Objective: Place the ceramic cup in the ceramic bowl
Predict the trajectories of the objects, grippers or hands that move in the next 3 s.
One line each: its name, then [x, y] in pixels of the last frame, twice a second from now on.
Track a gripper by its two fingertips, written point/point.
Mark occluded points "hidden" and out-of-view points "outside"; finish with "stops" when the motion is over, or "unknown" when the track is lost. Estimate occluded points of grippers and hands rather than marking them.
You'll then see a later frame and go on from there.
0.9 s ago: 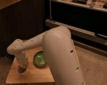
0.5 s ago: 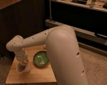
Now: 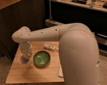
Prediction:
white ceramic cup: [26, 61] [31, 56] [36, 54] [39, 55] [40, 56] [41, 58] [41, 58]
robot's right gripper: [28, 58]/[31, 56] [33, 54]/[35, 53] [38, 52]/[41, 51] [42, 53]/[45, 52] [39, 54]/[46, 53] [39, 55]/[46, 53] [37, 55]/[48, 53]

